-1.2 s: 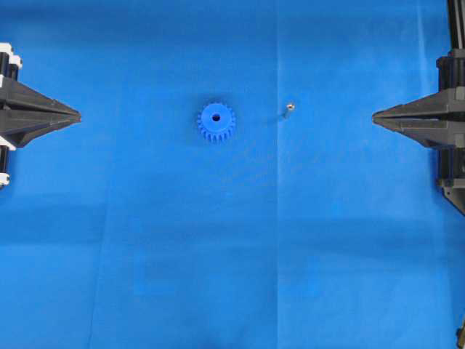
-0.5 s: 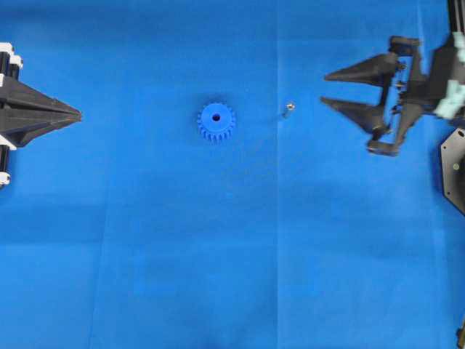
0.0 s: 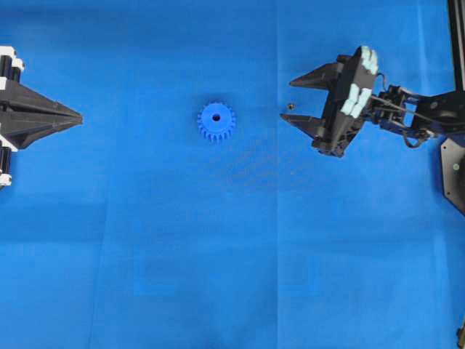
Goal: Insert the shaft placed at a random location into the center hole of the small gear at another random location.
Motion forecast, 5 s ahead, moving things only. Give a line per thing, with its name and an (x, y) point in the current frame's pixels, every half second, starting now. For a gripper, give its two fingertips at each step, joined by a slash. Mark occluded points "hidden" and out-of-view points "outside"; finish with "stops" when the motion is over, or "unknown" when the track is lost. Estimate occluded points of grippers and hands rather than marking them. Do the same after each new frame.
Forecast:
small metal shaft: (289, 109) (289, 109) (289, 108) (283, 107) (259, 105) (235, 104) (216, 105) (215, 104) (214, 102) (213, 113) (212, 109)
robot's right gripper: (284, 117)/(295, 88) (283, 119)/(292, 97) (284, 113)/(286, 109) (289, 108)/(290, 104) (272, 104)/(273, 100) (216, 102)/(218, 98) (210, 107)/(211, 103) (210, 111)/(211, 107) (208, 104)/(210, 101) (209, 115)/(210, 112) (209, 114)/(210, 110)

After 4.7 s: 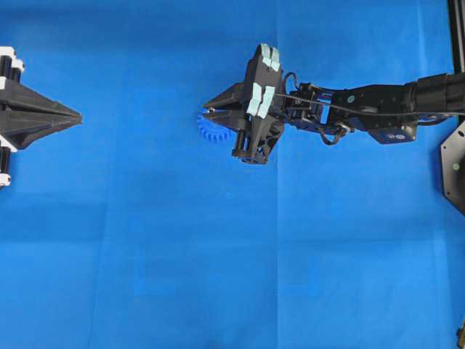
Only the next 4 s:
robot's right gripper: (209, 115)/(210, 111) (209, 110)/(210, 106) (207, 107)/(208, 103) (210, 114)/(212, 111) (213, 120)/(214, 117) (208, 134)/(220, 100) (207, 121)/(218, 88) (213, 124)/(223, 89) (237, 128)/(247, 94)

